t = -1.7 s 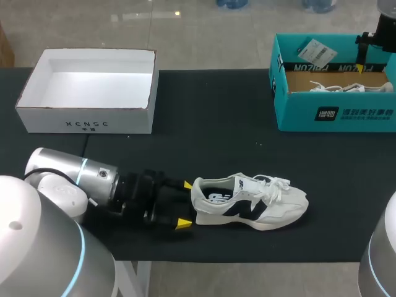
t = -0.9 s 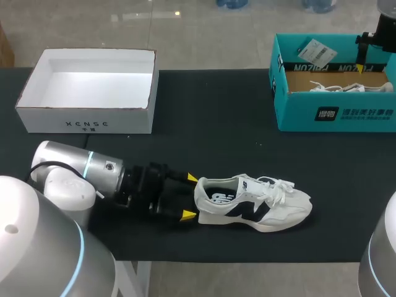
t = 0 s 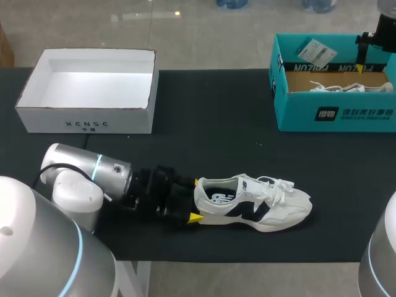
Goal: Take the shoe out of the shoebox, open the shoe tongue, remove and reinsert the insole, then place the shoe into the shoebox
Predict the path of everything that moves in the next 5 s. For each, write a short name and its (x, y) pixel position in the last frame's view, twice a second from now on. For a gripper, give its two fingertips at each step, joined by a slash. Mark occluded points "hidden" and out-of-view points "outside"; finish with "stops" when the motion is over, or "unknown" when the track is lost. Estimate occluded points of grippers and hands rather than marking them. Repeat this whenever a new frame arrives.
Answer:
robot's right gripper: (362, 73)/(395, 80) (362, 73)/(395, 80) (351, 75)/(383, 82) (294, 95)/(326, 105) (275, 114)/(307, 125) (264, 121)/(297, 129) (228, 157)/(263, 160) (224, 176)/(259, 179) (221, 179)/(256, 180) (223, 190)/(256, 187) (231, 195)/(263, 192)

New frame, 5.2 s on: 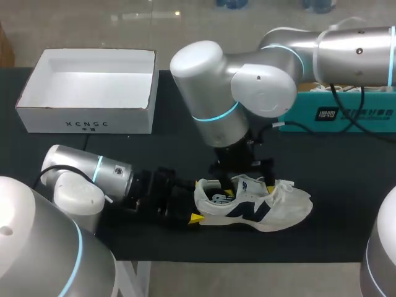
robot's right gripper: (236, 197)/(268, 194) (254, 196)/(268, 195) (267, 192)/(275, 192) (267, 184)/(272, 184) (280, 188)/(281, 188) (290, 189)/(291, 189) (267, 173)/(298, 179) (244, 177)/(282, 170) (243, 182)/(271, 163) (236, 189)/(248, 164) (236, 188)/(240, 163)

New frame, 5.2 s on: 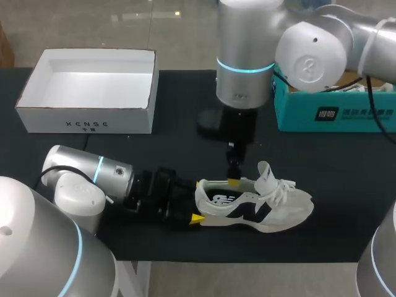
robot's right gripper: (235, 186)/(237, 168) (234, 189)/(234, 189) (239, 196)/(239, 196) (241, 189)/(241, 188) (238, 199)/(238, 199) (239, 201)/(239, 201) (238, 204)/(240, 194) (236, 211)/(239, 201) (236, 208)/(236, 207) (235, 209)/(235, 209) (238, 207)/(238, 206)

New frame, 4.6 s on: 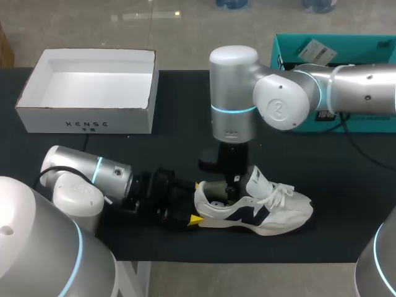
black insole: (256, 207) (256, 205) (256, 203) (251, 196) (233, 179) (225, 179) (225, 179) (226, 177) (228, 168) (229, 160) (233, 144)
robot's right gripper: (235, 209)/(235, 209) (239, 205)/(240, 205) (248, 196)/(249, 195) (245, 183)/(245, 183) (224, 157)/(224, 157) (212, 162)/(212, 161) (217, 176)/(217, 168) (222, 181)/(223, 172) (224, 180)/(224, 176) (223, 153)/(223, 152) (233, 136)/(233, 135)

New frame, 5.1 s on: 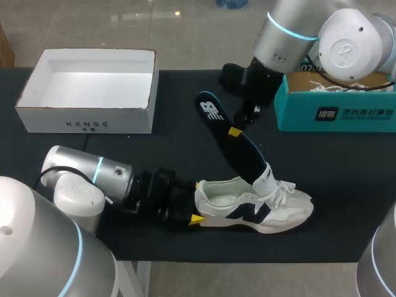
black insole: (234, 141) (235, 126) (245, 101) (234, 84) (231, 72) (237, 68) stops
robot's left gripper: (206, 196)/(204, 219) (206, 196)/(204, 219) (206, 196)/(204, 219) (206, 196)/(204, 219) (206, 196)/(204, 219) (206, 196)/(204, 219) (206, 196)/(204, 219) (204, 196)/(205, 224) (198, 191)/(200, 219) (189, 188)/(188, 218) (181, 180)/(177, 211)
robot's right gripper: (233, 136)/(234, 135) (232, 126)/(232, 125) (250, 98)/(250, 98) (238, 83)/(239, 83) (233, 68)/(233, 67) (241, 65)/(241, 65) stops

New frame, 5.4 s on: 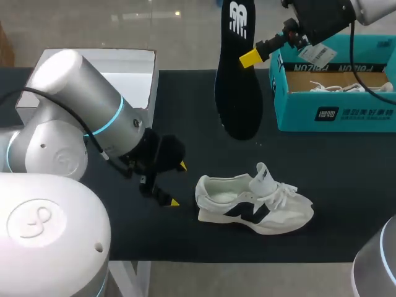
white sneaker: (254, 202) (254, 202) (254, 202) (254, 202) (254, 202) (255, 203) (256, 205) (250, 202) (237, 193) (238, 188) (244, 187)
black insole: (238, 67) (243, 68) (256, 61) (256, 61) (256, 61) (258, 60) (263, 58) (267, 57) stops
robot's left gripper: (182, 174)/(176, 204) (186, 171)/(181, 202) (193, 166)/(190, 198) (213, 166)/(210, 198) (225, 174)/(222, 191) (227, 190)/(226, 195) (227, 192)/(226, 193) (232, 183)/(231, 184) (227, 158)/(226, 158) (243, 158)/(242, 159) (259, 160)/(258, 160)
robot's right gripper: (242, 65)/(242, 65) (246, 64)/(246, 64) (258, 58)/(258, 57) (258, 58)/(259, 58) (259, 58)/(259, 58) (259, 58)/(259, 58) (260, 58)/(260, 58) (271, 53)/(271, 52) stops

